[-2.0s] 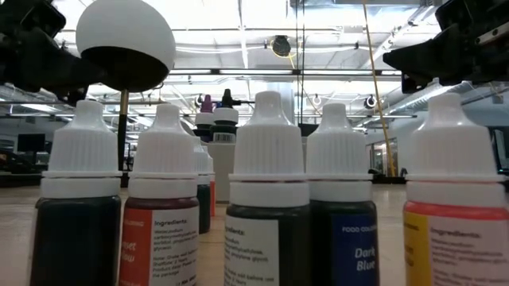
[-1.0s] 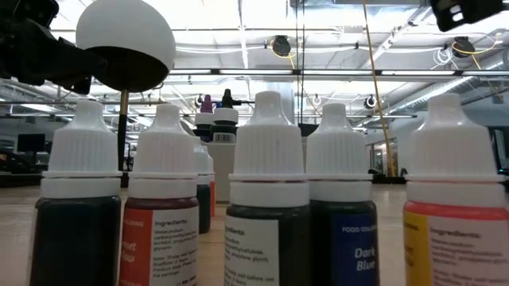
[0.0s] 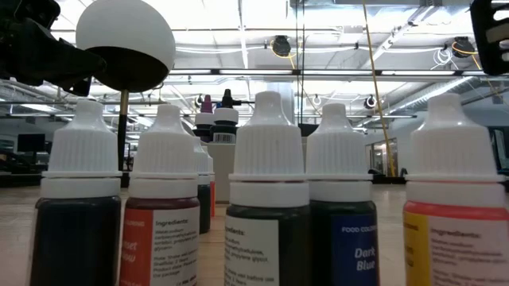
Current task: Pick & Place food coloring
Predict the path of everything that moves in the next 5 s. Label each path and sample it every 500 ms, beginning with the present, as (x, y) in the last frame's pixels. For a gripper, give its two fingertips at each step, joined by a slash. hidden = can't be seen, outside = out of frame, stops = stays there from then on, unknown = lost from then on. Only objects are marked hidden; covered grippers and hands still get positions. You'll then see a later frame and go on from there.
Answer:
dark bottle with green cap: hidden hidden (476, 6) (313, 32) (261, 73) (249, 98) (245, 105) (243, 121) (243, 128) (245, 131) (242, 137)
robot's right gripper: outside outside outside (295, 1)/(292, 10) (253, 58)/(253, 64) (243, 79)/(244, 84) (240, 91)/(242, 95) (236, 107)/(239, 111) (238, 117)/(241, 120) (240, 121)/(243, 123) (232, 135)/(235, 137)

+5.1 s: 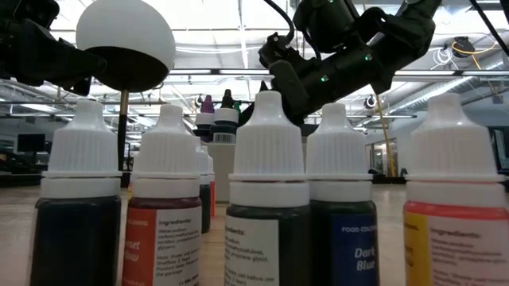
robot's left gripper: (105, 61)/(101, 59) (105, 61)/(101, 59) (106, 59)/(102, 57) (127, 14)/(124, 13) outside (159, 3)/outside (179, 33)/(145, 2) (174, 121)/(141, 110) (167, 170)/(134, 170) (177, 168)/(146, 168) (179, 170)/(148, 169)
robot's right gripper: (231, 134)/(235, 136) (232, 117)/(236, 119) (279, 57)/(276, 66) (353, 22)/(353, 23) (375, 53)/(375, 53) (377, 51)/(377, 51) (377, 54)/(377, 54) (378, 56)/(378, 56) (378, 61)/(378, 61) stops

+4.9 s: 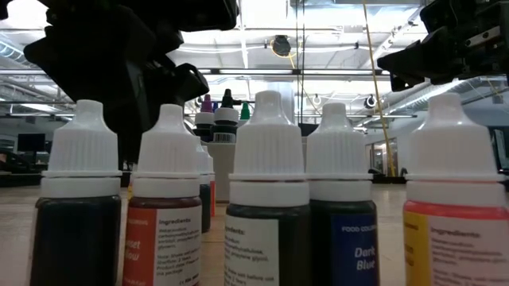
small yellow-labelled food coloring bottle: (138, 188) (136, 187) (138, 187) (140, 188) (177, 114) (222, 20) (282, 30) (301, 116) hidden hidden hidden
robot's left gripper: (180, 170)/(149, 169) (175, 169)/(140, 164) (182, 186)/(150, 187) (176, 188)/(144, 191) (167, 189)/(154, 190) (214, 23)/(205, 13) (291, 37)/(291, 33) (309, 118)/(310, 117) (316, 149)/(318, 150) (317, 160)/(319, 161) (314, 147)/(317, 147)

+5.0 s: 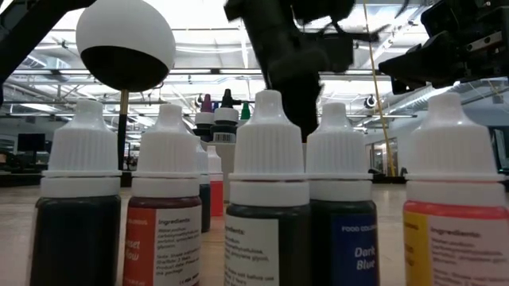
robot's left gripper: (314, 147)/(317, 147) (250, 20)/(247, 14) outside outside outside (102, 44)/(102, 44) (106, 73)/(105, 73) (110, 67)/(109, 66) (110, 62)/(110, 62) stops
robot's right gripper: (379, 65)/(379, 65) (379, 63)/(379, 63) (378, 59)/(378, 59) (378, 58)/(378, 58) (378, 56)/(378, 56) (379, 56)/(379, 56) (358, 24)/(358, 24) (279, 8)/(279, 8) (245, 44)/(234, 58) (257, 96)/(235, 110) (266, 153)/(247, 154)

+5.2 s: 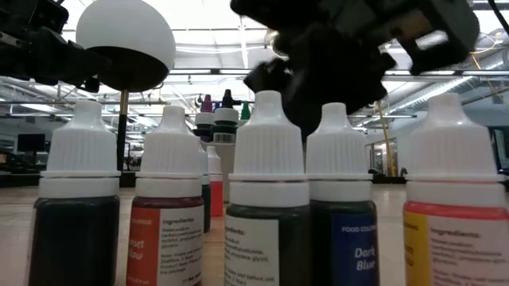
robot's right gripper: (269, 162)/(252, 161) (261, 159)/(249, 159) (264, 174)/(257, 173) (265, 41)/(263, 44) (272, 105)/(272, 105) (267, 146)/(267, 145) (269, 167)/(268, 165) (269, 165)/(269, 164) (281, 105)/(278, 108) (334, 51)/(334, 51) (371, 56)/(371, 56)

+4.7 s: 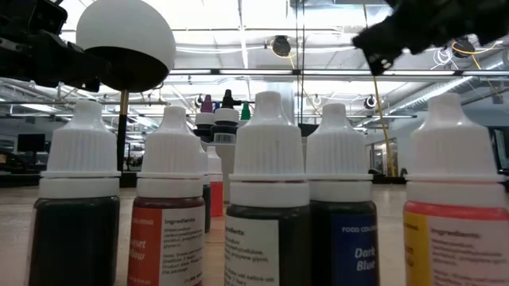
robot's left gripper: (110, 65)/(110, 65) (111, 68)/(110, 68) (115, 54)/(114, 53) outside outside (278, 74)/(251, 72) (247, 153)/(193, 162) (239, 183)/(187, 194) (237, 185)/(185, 196) (239, 185)/(186, 196) (226, 188)/(197, 193)
robot's right gripper: (357, 40)/(357, 40) (378, 71)/(378, 71) (382, 80)/(381, 81) (380, 74)/(380, 74) (380, 72)/(380, 72) (381, 74)/(381, 74) (381, 81)/(381, 81) stops

